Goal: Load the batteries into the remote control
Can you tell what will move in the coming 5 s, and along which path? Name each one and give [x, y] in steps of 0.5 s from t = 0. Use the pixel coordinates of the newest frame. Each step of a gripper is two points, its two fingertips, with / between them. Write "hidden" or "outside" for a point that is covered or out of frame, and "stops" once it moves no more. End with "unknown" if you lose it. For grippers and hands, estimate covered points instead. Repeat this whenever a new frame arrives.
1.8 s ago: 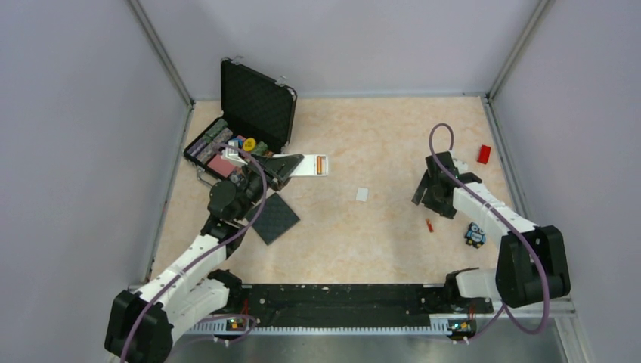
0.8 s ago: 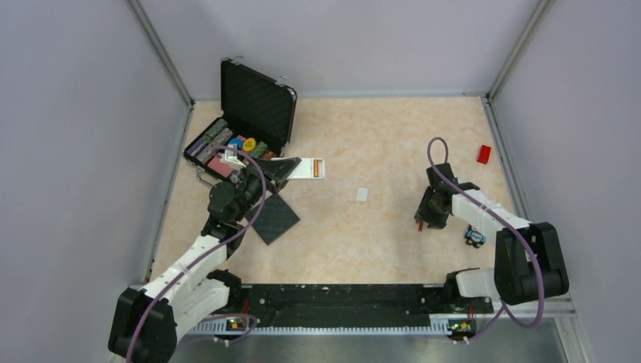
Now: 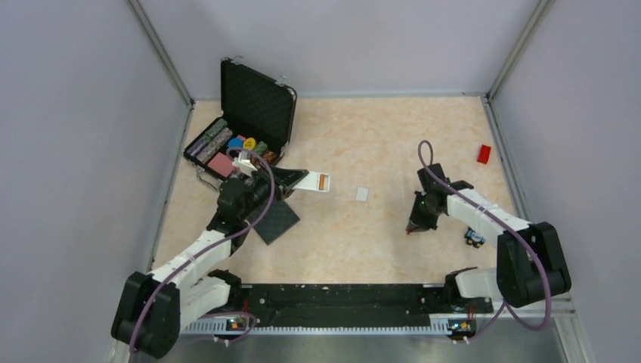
white remote control: [306, 180] [326, 194] [329, 196] [330, 196] [331, 196] [332, 196] [331, 197] [331, 198] [332, 200] stops
red-orange battery: [409, 231] [367, 196] [346, 204] [349, 207] [350, 208] [349, 208] [347, 208] [347, 208] [348, 209] stops
robot's left gripper: [307, 174]/[307, 171] [328, 189]/[329, 186] [335, 190]/[337, 187] [336, 189]/[337, 187] [336, 189]/[337, 186] [336, 189]/[337, 187] [335, 191]/[337, 188] stops
robot's right gripper: [408, 229]/[409, 229] [367, 192]/[367, 193] [347, 201]/[348, 202] [349, 206]/[349, 207] [348, 207]/[348, 208] [347, 209]/[348, 209] [346, 207]/[348, 209] [343, 202]/[348, 208] [346, 202]/[355, 210] [349, 198]/[362, 203] [345, 201]/[350, 201]

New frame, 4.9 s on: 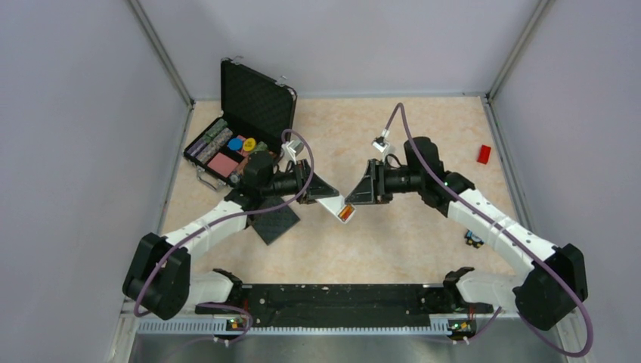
robot's right gripper: [345, 201]/[350, 202] [346, 205]/[351, 205] [347, 206]/[350, 206] [345, 204]/[352, 206] [344, 205]/[355, 207] [343, 215]/[356, 212] stops

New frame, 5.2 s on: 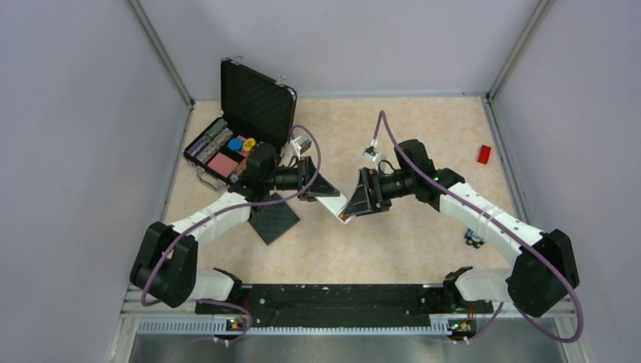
white remote control: [335, 203] [334, 203] [332, 201] [329, 197] [306, 192] [290, 192] [287, 194] [291, 194] [304, 198] [313, 201] [317, 205]
red-orange battery: [346, 215] [345, 215] [344, 212] [342, 207] [320, 200] [307, 198] [304, 198] [307, 198] [320, 203] [328, 207] [330, 211]
small white battery cover: hidden hidden hidden hidden [362, 195] [362, 195] [362, 195] hidden [339, 220] stops
robot's left gripper: [339, 195]/[340, 193] [338, 196]/[339, 193] [339, 194]/[340, 192] [335, 191]/[336, 188] [305, 186]/[306, 184] [289, 187]/[290, 184] [286, 189]/[287, 185] [287, 187]/[288, 184] [299, 194]/[301, 192] [315, 192]/[317, 190] [319, 196]/[322, 195]
robot's right gripper: [343, 213]/[355, 213] [344, 214]/[352, 214] [346, 215]/[348, 214] [344, 213]/[352, 213] [356, 190]/[372, 186] [357, 203]/[369, 188] [359, 201]/[368, 184] [360, 201]/[364, 191] [352, 212]/[357, 201] [339, 226]/[344, 213] [338, 220]/[344, 207]

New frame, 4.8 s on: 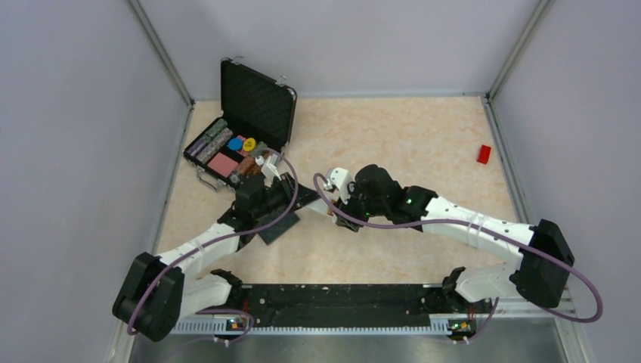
white remote control: [316, 204] [319, 207] [321, 210] [322, 210] [322, 211] [322, 211] [323, 212] [323, 212] [323, 212] [320, 200] [318, 187]
small white battery cover: [335, 219] [335, 218] [335, 219] [335, 219] [334, 219] [334, 219] [334, 220] [334, 221] [334, 221] [334, 208] [334, 194]
robot's left gripper: [319, 195]/[321, 194] [324, 196]/[327, 195] [326, 200]/[328, 199] [326, 200]/[328, 200] [325, 201]/[328, 200] [325, 203]/[328, 203] [325, 203]/[327, 202] [325, 203]/[327, 203] [326, 203]/[329, 202] [325, 194]/[327, 192] [324, 181]/[325, 178]
robot's right gripper: [338, 221]/[343, 209] [338, 220]/[345, 207] [338, 221]/[344, 208] [338, 221]/[344, 209] [338, 223]/[344, 211] [336, 221]/[343, 210] [336, 222]/[342, 211] [336, 220]/[340, 212] [335, 219]/[339, 211] [328, 207]/[334, 200] [324, 192]/[331, 187]

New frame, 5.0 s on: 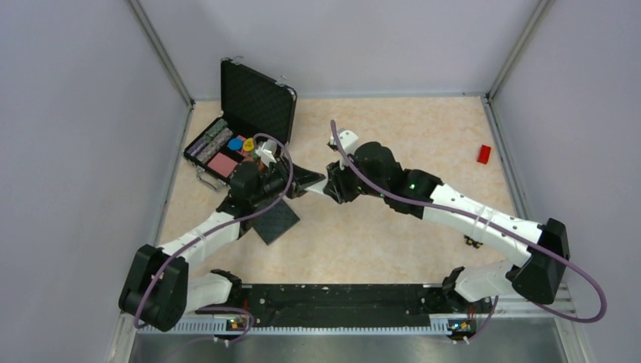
white remote control: [317, 187] [323, 182] [322, 174] [321, 170] [319, 167] [316, 163] [313, 157] [314, 156] [325, 165] stops
small white battery cover: [334, 193] [340, 187] [340, 178] [339, 173] [338, 170] [335, 167] [332, 162] [333, 164] [341, 178] stops
robot's left gripper: [324, 179]/[325, 176] [326, 173]/[326, 170] [322, 165]/[322, 162] [321, 162]/[321, 159] [320, 160]/[319, 157] [318, 155]/[317, 152] [318, 149]/[317, 147] [318, 145]/[318, 143] [333, 157]/[333, 155] [331, 156]/[331, 155] [326, 157]/[326, 155]
robot's right gripper: [323, 190]/[330, 184] [319, 167]/[330, 162] [345, 164]/[363, 164] [338, 172]/[346, 175] [336, 170]/[339, 172] [333, 167]/[335, 168] [329, 164]/[330, 165] [326, 163]/[328, 164] [320, 165]/[322, 166] [322, 166]/[329, 169] [332, 169]/[335, 171]

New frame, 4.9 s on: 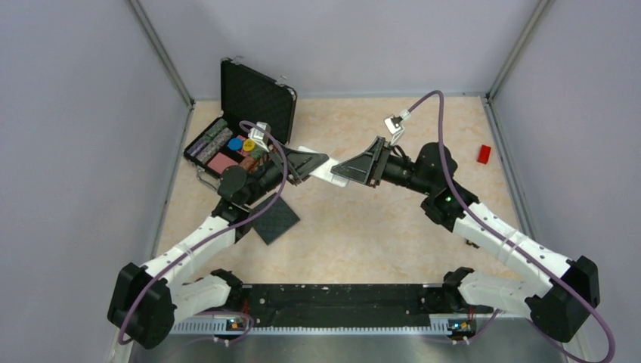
white remote control: [322, 166] [319, 166] [317, 164] [319, 170] [322, 176] [327, 184] [332, 186] [368, 182] [409, 190] stops
small white battery cover: [340, 176] [338, 175] [335, 172] [336, 181] [337, 190] [338, 202] [340, 203] hidden hidden hidden hidden
robot's left gripper: [328, 157]/[327, 155] [323, 156]/[322, 154] [322, 155]/[321, 153] [319, 148]/[318, 146] [328, 166]/[328, 165] [336, 176]/[336, 175] [336, 180]/[337, 179] [289, 183]/[311, 172] [278, 195]/[301, 185] [276, 203]/[298, 194] [254, 210]/[279, 203]
robot's right gripper: [332, 168]/[336, 170] [333, 170]/[335, 171] [331, 169]/[332, 170] [326, 163]/[327, 164] [326, 176]/[335, 176] [330, 202]/[332, 196] [331, 203]/[332, 202] [373, 194]/[377, 193] [416, 201]/[419, 199] [396, 202]/[411, 199] [416, 184]/[444, 190]

